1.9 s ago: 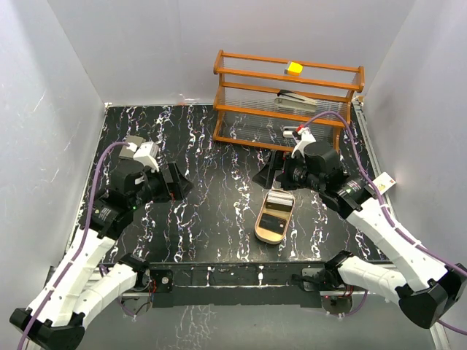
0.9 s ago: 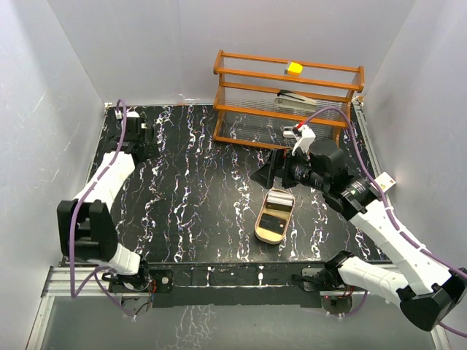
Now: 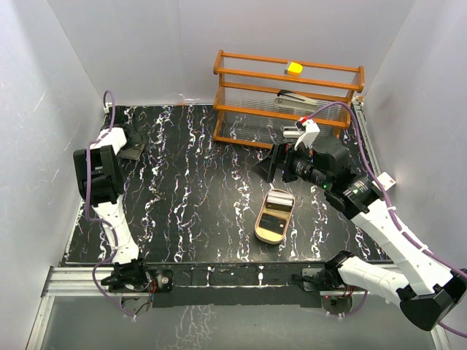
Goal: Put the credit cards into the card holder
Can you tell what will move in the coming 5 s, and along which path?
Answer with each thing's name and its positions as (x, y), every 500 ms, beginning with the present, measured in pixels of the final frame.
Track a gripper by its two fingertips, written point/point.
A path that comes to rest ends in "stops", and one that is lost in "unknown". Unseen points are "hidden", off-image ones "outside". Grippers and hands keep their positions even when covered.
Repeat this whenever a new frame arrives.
grey card holder: (133, 149) (143, 152) (169, 179) (178, 187) (188, 195) (197, 202) (202, 203) (203, 203) stops
robot's left gripper: (118, 152)/(139, 144) (132, 155)/(148, 148) (157, 182)/(172, 175) (175, 208)/(189, 198) (174, 200)/(185, 192) (186, 208)/(193, 203) (191, 207)/(198, 201) (180, 204)/(186, 195) (182, 207)/(188, 198) (184, 209)/(189, 200) (185, 210)/(190, 201)
robot's right gripper: (252, 166)/(275, 163) (254, 165)/(276, 162) (257, 175)/(279, 174) (258, 181)/(279, 183) (253, 184)/(271, 188) (242, 194)/(254, 195) (222, 198)/(234, 196) (203, 197)/(212, 193) (196, 197)/(204, 193) (199, 200)/(205, 198) (203, 200)/(205, 199)

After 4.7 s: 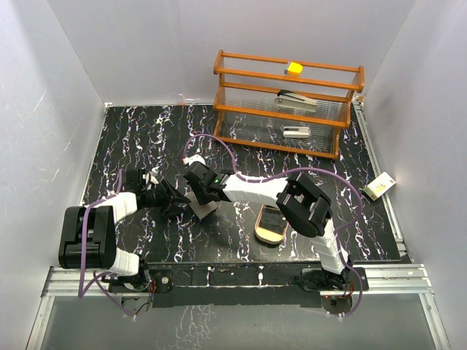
grey card holder: (202, 204) (205, 208) (206, 211) (205, 211) (209, 210) (212, 211) (202, 211) (201, 210) (202, 208) (202, 206) (203, 209)
robot's left gripper: (184, 210)/(190, 201) (188, 212)/(193, 203) (194, 214)/(200, 205) (190, 210)/(200, 199) (189, 213)/(199, 203) (191, 211)/(201, 200) (191, 211)/(201, 199) (193, 209)/(198, 204) (195, 206)/(196, 205) stops
robot's right gripper: (201, 199)/(203, 198) (209, 204)/(211, 203) (213, 202)/(215, 201) (209, 197)/(211, 196) (213, 199)/(214, 199) (216, 200)/(218, 200) (207, 199)/(208, 198) (209, 198)/(211, 198) (225, 202)/(232, 201) (209, 190)/(219, 189) (191, 195)/(201, 194)

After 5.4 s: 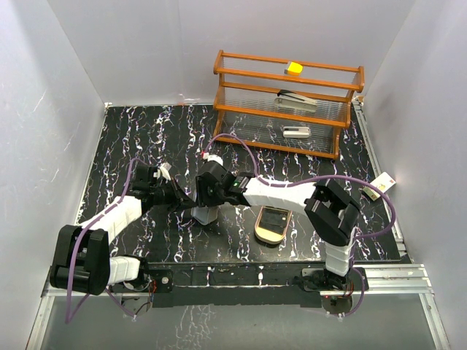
grey card holder: (205, 210) (209, 211) (209, 211) (210, 211) (210, 210) (212, 210) (214, 211) (214, 208) stops
robot's right gripper: (197, 203)/(206, 202) (203, 206)/(212, 206) (198, 202)/(210, 203) (198, 202)/(210, 204) (201, 202)/(209, 204) (204, 204)/(210, 205) (222, 204)/(229, 204) (222, 193)/(231, 193) (204, 198)/(215, 197) (217, 206)/(227, 205) (226, 205)/(237, 203)

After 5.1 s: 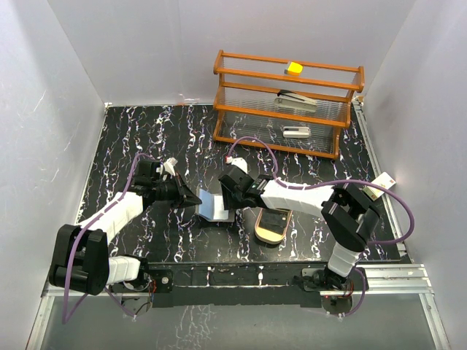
robot's right gripper: (227, 205)/(238, 203) (230, 210)/(242, 207) (217, 201)/(229, 194) (235, 195)/(247, 181) (265, 204)/(275, 189) (275, 206)/(283, 192) (275, 203)/(282, 188) (274, 203)/(282, 188) (276, 200)/(281, 191) (277, 197)/(278, 195) (273, 195)/(274, 193)

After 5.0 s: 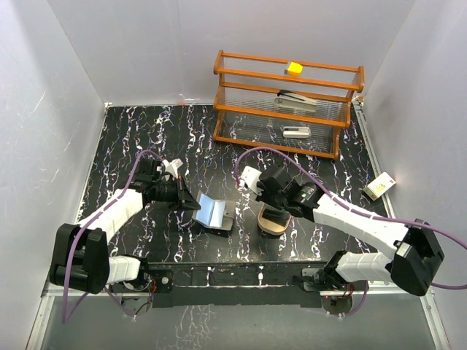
black credit card: (274, 214) (251, 193) (241, 198) (233, 207) (227, 214) (226, 214) (221, 214) stops
robot's left gripper: (199, 207)/(200, 207) (202, 208)/(202, 208) (203, 212)/(203, 212) (199, 217)/(202, 215) (197, 219)/(198, 218) stops
robot's right gripper: (272, 195)/(273, 193) (252, 186)/(254, 185) (226, 190)/(228, 190) (226, 204)/(227, 204) (230, 206)/(232, 206) (228, 207)/(229, 207) (222, 207)/(224, 208) (223, 209)/(224, 209) stops

